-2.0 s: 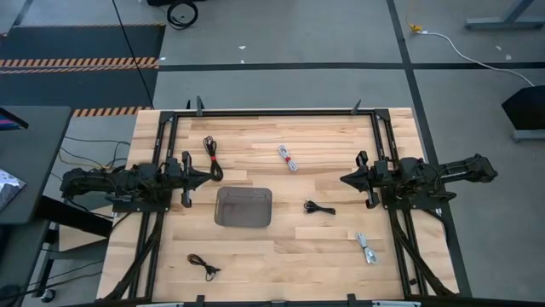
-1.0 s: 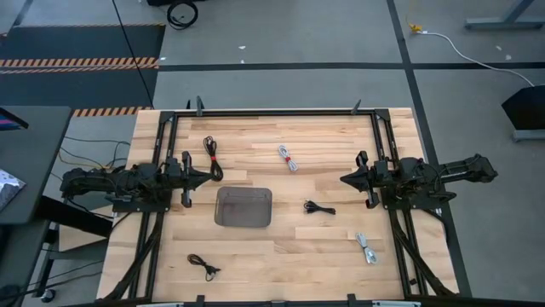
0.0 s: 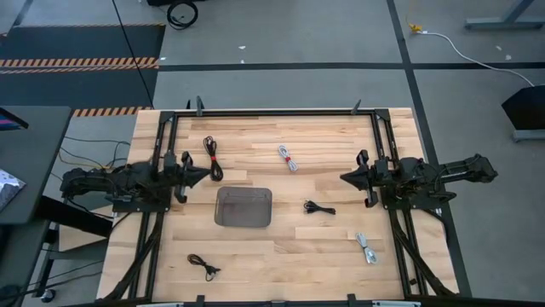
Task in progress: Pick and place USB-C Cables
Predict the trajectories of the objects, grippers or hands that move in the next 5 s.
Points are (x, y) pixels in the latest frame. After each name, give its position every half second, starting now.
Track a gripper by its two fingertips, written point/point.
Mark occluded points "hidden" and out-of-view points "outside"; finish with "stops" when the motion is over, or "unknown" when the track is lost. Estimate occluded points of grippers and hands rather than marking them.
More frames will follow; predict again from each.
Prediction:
robot's left gripper: (210, 171)/(210, 171) (198, 160)/(198, 164) (187, 145)/(188, 154) (218, 141)/(222, 151) (221, 141)/(224, 151) stops
robot's right gripper: (340, 176)/(340, 175) (348, 162)/(348, 161) (386, 144)/(386, 143) (353, 133)/(353, 132) (307, 159)/(307, 158) (314, 182)/(315, 173) (321, 211)/(320, 200) (323, 212)/(323, 202) (319, 213)/(320, 204) (318, 213)/(319, 204) (321, 210)/(322, 201)

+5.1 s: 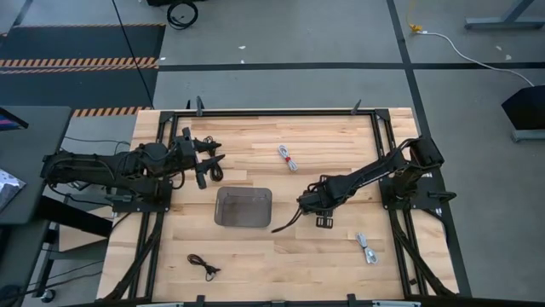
small black cable bundle: hidden hidden hidden (278, 198) (255, 200) (249, 202) (249, 202) (249, 210) stops
robot's right gripper: (321, 209)/(322, 200) (321, 204)/(321, 203) (314, 198)/(314, 198) (277, 200)/(277, 200) (258, 201)/(258, 201) (252, 202)/(252, 201) (251, 201)/(251, 201) (252, 203)/(252, 199) (259, 196)/(259, 186) (273, 179)/(274, 170) (280, 155)/(284, 148)

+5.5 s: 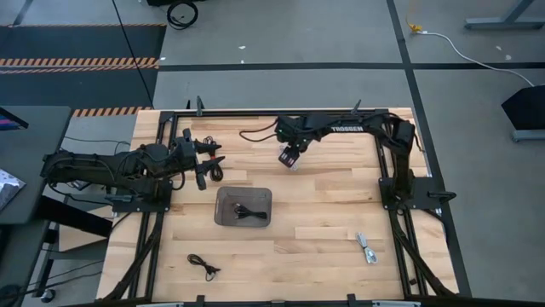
white cable with red tie: (288, 158) hidden hidden hidden (261, 171) (250, 194) (246, 202) (246, 203) (249, 209) (253, 215) (254, 216)
robot's right gripper: (289, 157)/(293, 151) (287, 163)/(291, 157) (291, 164)/(293, 160) (287, 161)/(287, 161) (267, 168)/(267, 168) (261, 198)/(261, 197) (258, 205)/(258, 204) (257, 207)/(257, 205) (257, 208)/(256, 203) (259, 209)/(258, 202) (273, 218)/(272, 210)

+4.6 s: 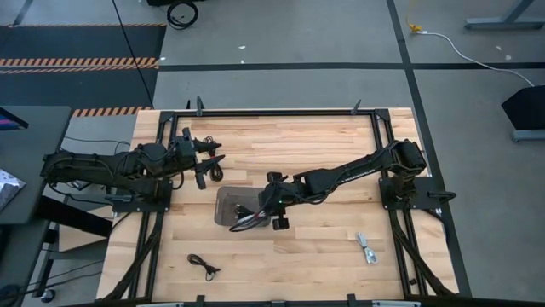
plain white cable bundle: (366, 248) (366, 248) (366, 248) (366, 248) hidden hidden hidden hidden (298, 209) (266, 199) (255, 203)
robot's right gripper: (262, 209)/(262, 202) (274, 219)/(273, 211) (327, 229)/(328, 222) (353, 242)/(357, 235) (365, 261)/(370, 255) (369, 256)/(375, 251) (368, 254)/(372, 249) (355, 237)/(356, 236) (294, 209)/(295, 208) (263, 202)/(263, 200) (255, 206)/(254, 205)

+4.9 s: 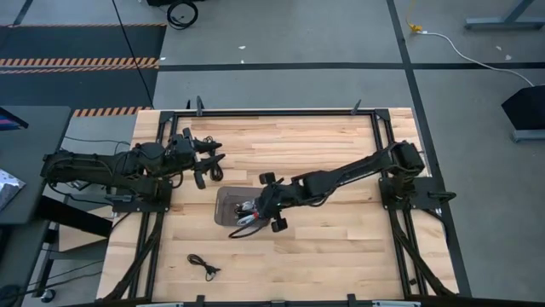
plain white cable bundle: (256, 203) (252, 201) (245, 203) stops
robot's left gripper: (222, 145)/(225, 154) (222, 145)/(225, 155) (222, 146)/(225, 155) (218, 142)/(222, 151) (201, 131)/(208, 137) (202, 131)/(210, 134) (205, 139)/(212, 141) (202, 147)/(214, 150) (206, 149)/(218, 153) (209, 150)/(220, 154) (215, 150)/(217, 151)
robot's right gripper: (256, 207)/(256, 205) (253, 203)/(253, 202) (254, 206)/(253, 198) (243, 207)/(242, 198) (243, 215)/(242, 205) (248, 216)/(247, 206) (249, 212)/(248, 202) stops

